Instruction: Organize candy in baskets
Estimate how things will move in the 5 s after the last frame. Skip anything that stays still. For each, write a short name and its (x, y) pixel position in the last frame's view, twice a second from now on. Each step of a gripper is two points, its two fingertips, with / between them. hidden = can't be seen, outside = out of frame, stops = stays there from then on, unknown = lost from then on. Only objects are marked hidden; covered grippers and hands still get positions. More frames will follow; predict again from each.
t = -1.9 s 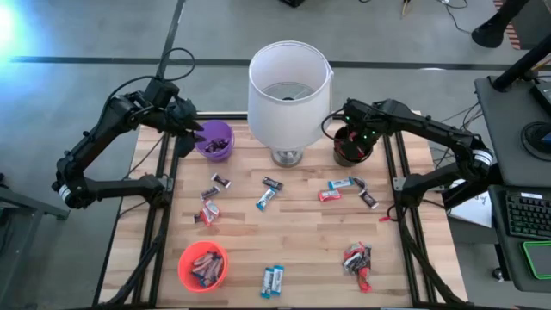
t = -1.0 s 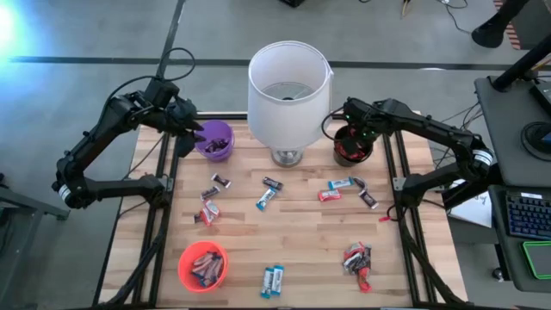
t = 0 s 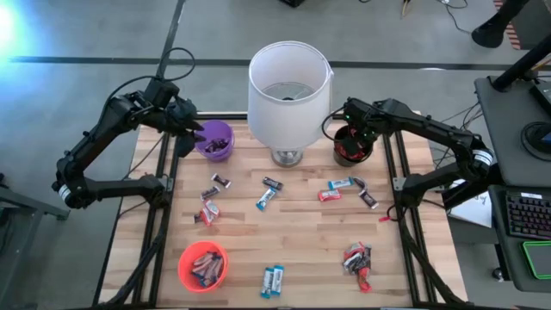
robot's right gripper: (361, 138)/(361, 138) (360, 142)/(361, 142) (360, 139)/(365, 136) (356, 139)/(360, 137) (352, 136)/(356, 134) (363, 143)/(367, 140) (370, 157)/(374, 155) (374, 179)/(378, 176) (367, 183)/(371, 181) (366, 186)/(372, 183) (363, 187)/(370, 182)

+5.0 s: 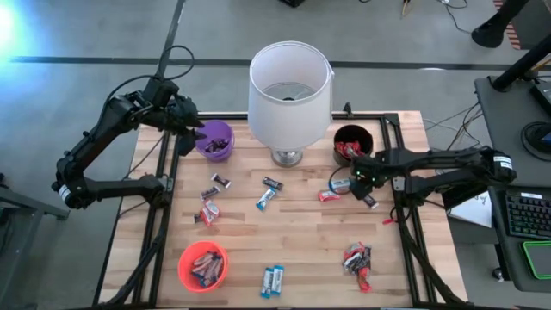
brown and silver candy bar: (368, 199) (368, 199) (368, 199) (372, 205) (375, 208) stops
robot's left gripper: (204, 128)/(206, 137) (204, 128)/(206, 137) (204, 128)/(206, 137) (203, 130)/(205, 138) (209, 137)/(209, 145) (211, 148)/(207, 155) (215, 146)/(211, 152) (218, 149)/(214, 155) (222, 157)/(216, 165) (224, 168)/(216, 179) (234, 169)/(227, 182)
robot's right gripper: (363, 187)/(370, 182) (361, 188)/(368, 184) (362, 185)/(363, 185) (368, 184)/(368, 184) (363, 180)/(363, 180) (339, 189)/(339, 189) (293, 193)/(293, 193) (258, 183)/(258, 183) (252, 177)/(252, 177) (248, 185)/(248, 185) (243, 183)/(243, 183)

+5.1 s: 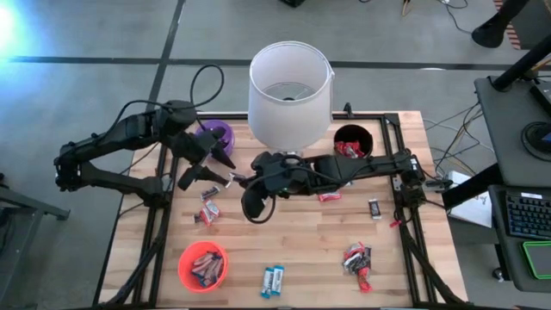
small brown candy: (238, 177) (234, 173) (234, 173) (234, 173) (229, 167) (223, 154) (216, 136) (213, 136) (214, 144) stops
robot's left gripper: (234, 169)/(227, 182) (238, 171)/(230, 183) (241, 172)/(236, 179) (239, 176)/(238, 177) (236, 174)/(236, 175) (225, 158)/(225, 158) (213, 131)/(213, 131) (211, 128)/(212, 129) (207, 131)/(210, 138) (199, 134)/(203, 142) (195, 132)/(198, 141)
robot's right gripper: (242, 183)/(242, 183) (239, 178)/(239, 178) (239, 177)/(239, 177) (239, 179)/(239, 178) (244, 194)/(248, 186) (279, 208)/(284, 199) (302, 209)/(305, 201) (311, 210)/(314, 202) (309, 209)/(312, 201) (310, 221)/(314, 215) (322, 243)/(332, 238)

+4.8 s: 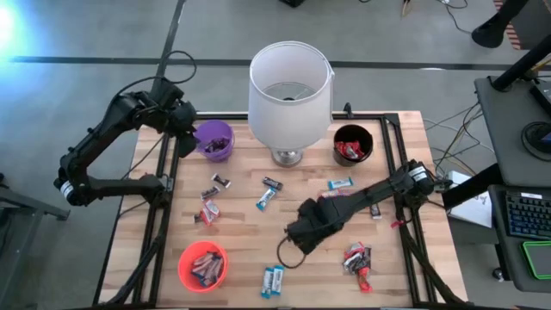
red wrapped candy: (364, 281) hidden hidden hidden hidden hidden hidden hidden (318, 245) (303, 229) (286, 209)
robot's left gripper: (196, 133)/(199, 141) (195, 132)/(198, 141) (194, 131)/(196, 141) (194, 131)/(197, 141) (194, 130)/(197, 140) (195, 130)/(198, 139) (195, 129)/(198, 139) (195, 129)/(198, 139) (212, 137)/(210, 146) (217, 145)/(210, 152) (219, 151)/(210, 158)
robot's right gripper: (317, 234)/(324, 228) (335, 261)/(347, 258) (349, 268)/(362, 265) (354, 278)/(366, 276) (357, 281)/(370, 279) (358, 280)/(370, 278) (368, 283)/(372, 283) (369, 294)/(370, 294) (327, 261)/(327, 260) (298, 229)/(298, 229) (284, 205)/(284, 205)

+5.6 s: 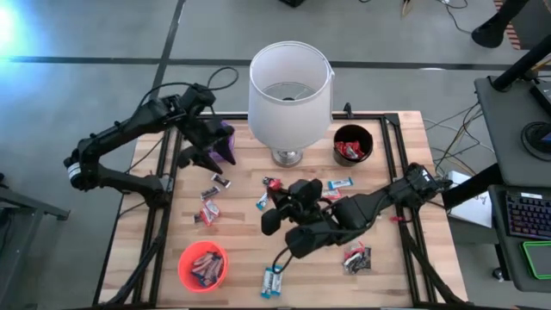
red wrapped candy: (274, 189) (263, 186) (252, 183) (271, 186) (302, 184) (315, 175) (356, 150) (373, 136) (367, 131) (356, 138) (351, 145)
robot's left gripper: (234, 165)/(222, 173) (244, 172)/(231, 181) (251, 179)/(238, 189) (244, 181)/(232, 192) (224, 171)/(213, 185) (222, 153)/(218, 168) (217, 134)/(218, 150) (205, 124)/(210, 138) (203, 121)/(209, 134) (198, 117)/(204, 131) (196, 114)/(202, 128)
robot's right gripper: (271, 187)/(271, 186) (258, 176)/(258, 176) (250, 181)/(251, 180) (245, 188)/(246, 188) (301, 184)/(301, 184) (314, 176)/(314, 176) (353, 153)/(353, 153) (371, 139)/(371, 139) (365, 130)/(365, 130) (355, 133)/(355, 133) (353, 127)/(360, 125)

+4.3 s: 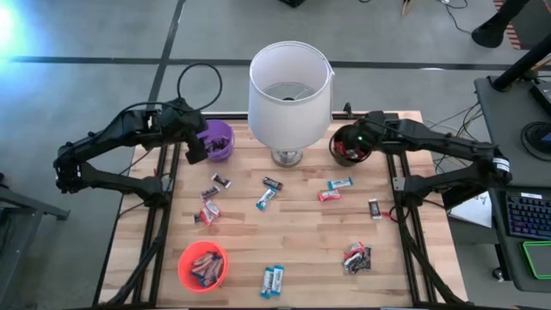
red wrapped candy: (358, 135) (352, 143) (350, 146) stops
robot's left gripper: (201, 122)/(207, 136) (197, 116)/(203, 130) (197, 114)/(203, 128) (197, 114)/(204, 127) (201, 148)/(206, 160) (200, 172)/(203, 184) (208, 188)/(208, 201) (209, 197)/(209, 210) (211, 201)/(211, 214) stops
robot's right gripper: (361, 134)/(361, 134) (354, 128)/(358, 127) (357, 133)/(364, 131) (364, 160)/(370, 157) stops

